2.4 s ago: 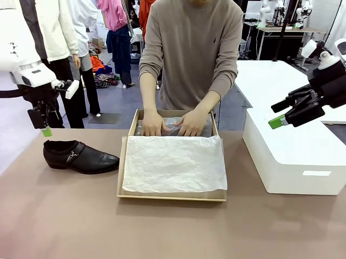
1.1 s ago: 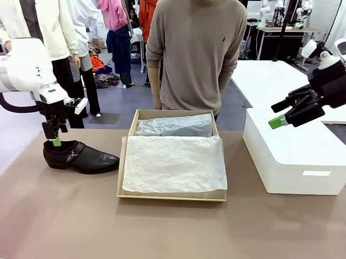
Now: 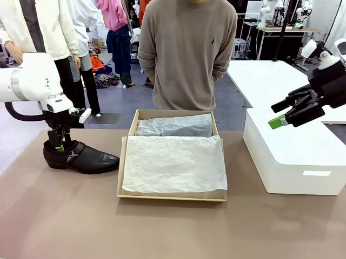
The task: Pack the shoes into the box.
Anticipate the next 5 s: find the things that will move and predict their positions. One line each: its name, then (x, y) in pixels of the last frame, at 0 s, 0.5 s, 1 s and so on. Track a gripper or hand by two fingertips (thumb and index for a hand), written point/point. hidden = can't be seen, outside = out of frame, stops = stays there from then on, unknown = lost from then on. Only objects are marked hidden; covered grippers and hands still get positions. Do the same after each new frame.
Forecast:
black leather shoe: (79, 158) (79, 158) (79, 158) (80, 157) (74, 147) (64, 124) (64, 106) (65, 106) (75, 99) (86, 98) (93, 97)
robot's left gripper: (62, 154)/(69, 142) (61, 156)/(68, 146) (63, 155)/(67, 150) (65, 153)/(65, 153) (58, 147)/(59, 147) (43, 120)/(43, 119) (44, 105)/(44, 105) (45, 107)/(44, 107) (56, 101)/(55, 101) (70, 100)/(69, 99) (79, 102)/(78, 102)

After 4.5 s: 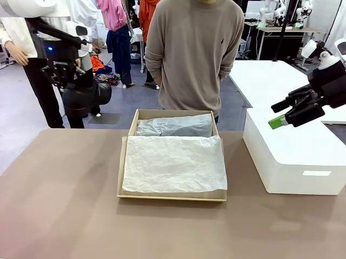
black leather shoe: (86, 98) (93, 97) (99, 96) (116, 90) (123, 90) (129, 90) (136, 90) (148, 92) (159, 98) (162, 102) (165, 106)
robot's left gripper: (70, 100)/(69, 99) (79, 102)/(78, 102) (86, 101)/(84, 100) (112, 93)/(111, 94) (130, 94)/(129, 95) (130, 96)/(128, 96) (139, 95)/(137, 96) (162, 100)/(161, 101) (178, 109)/(178, 110) (178, 109)/(177, 110) (184, 112)/(183, 113)

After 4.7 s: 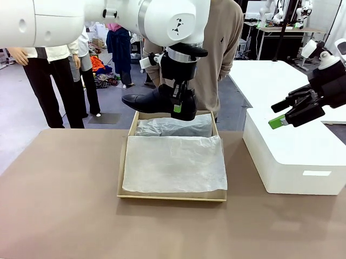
black leather shoe: (162, 103) (168, 108) (174, 114) (176, 118) (176, 122) (177, 125) (177, 128) (177, 132) (177, 136) stops
robot's left gripper: (179, 110)/(178, 111) (188, 115)/(187, 116) (197, 124)/(197, 125) (196, 123)/(196, 124) (196, 128)/(196, 129) (196, 131)/(196, 131) (197, 132)/(197, 133) (196, 133)/(196, 134) (195, 129)/(195, 137) (192, 109)/(191, 123) (192, 104)/(191, 118)

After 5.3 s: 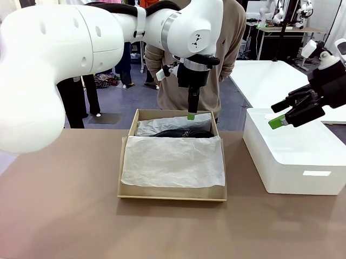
white tissue paper: (174, 162) (174, 162) (174, 162) (174, 162) (174, 162) (174, 162) (174, 162) (173, 160) (172, 156) (173, 153) (174, 149)
hand on the left: outside outside outside outside (160, 113)/(156, 118) (165, 120)/(161, 126) (163, 130)/(164, 137) (155, 129)/(156, 136) (157, 133)/(156, 140) (156, 137)/(155, 145) (156, 141)/(154, 150)
hand on the right: outside outside outside outside (215, 114)/(214, 119) (198, 111)/(201, 117) (189, 130)/(193, 137) (186, 131)/(184, 137) (189, 134)/(188, 140) (194, 139)/(196, 145) (200, 145)/(203, 149)
robot's left gripper: (192, 105)/(191, 119) (192, 105)/(191, 119) (191, 97)/(183, 110) (167, 91)/(145, 98) (145, 99)/(117, 99) (146, 98)/(117, 98) (146, 98)/(118, 98) (126, 92)/(100, 87) (89, 99)/(79, 90) (73, 107)/(77, 96) (75, 107)/(77, 96)

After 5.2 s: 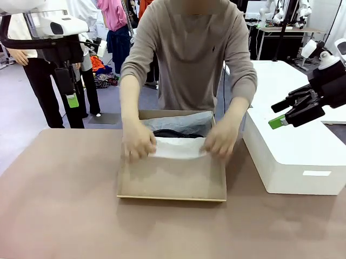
white tissue paper: (174, 147) (176, 121) (175, 129) stops
hand on the left: (156, 142)/(154, 152) (163, 105)/(159, 110) (165, 118)/(156, 122) (173, 109)/(168, 113) (173, 71)/(167, 81) (161, 98)/(156, 106) (164, 108)/(162, 114) outside outside outside outside
hand on the right: (202, 147)/(206, 151) (199, 103)/(199, 108) (189, 114)/(193, 120) (189, 106)/(194, 111) (213, 88)/(220, 93) (226, 108)/(230, 113) (223, 118)/(225, 124) outside outside outside outside
robot's left gripper: (75, 107)/(77, 96) (75, 107)/(77, 96) (71, 106)/(80, 93) (71, 116)/(81, 102) (76, 117)/(83, 106) (80, 115)/(82, 112) (78, 113)/(79, 113) (79, 113)/(79, 113) (79, 119)/(79, 119) (86, 131)/(86, 131) (87, 137)/(87, 137)

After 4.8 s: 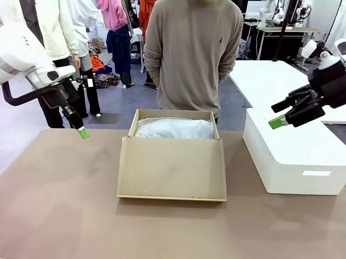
robot's left gripper: (87, 137)/(87, 137) (88, 138)/(88, 137) (90, 140)/(90, 140) (98, 146)/(98, 146) (107, 152)/(107, 152) (108, 154)/(108, 154) (109, 154)/(109, 154) (116, 156)/(116, 156) (121, 158)/(121, 158) (125, 159)/(125, 159) (128, 160)/(128, 160)

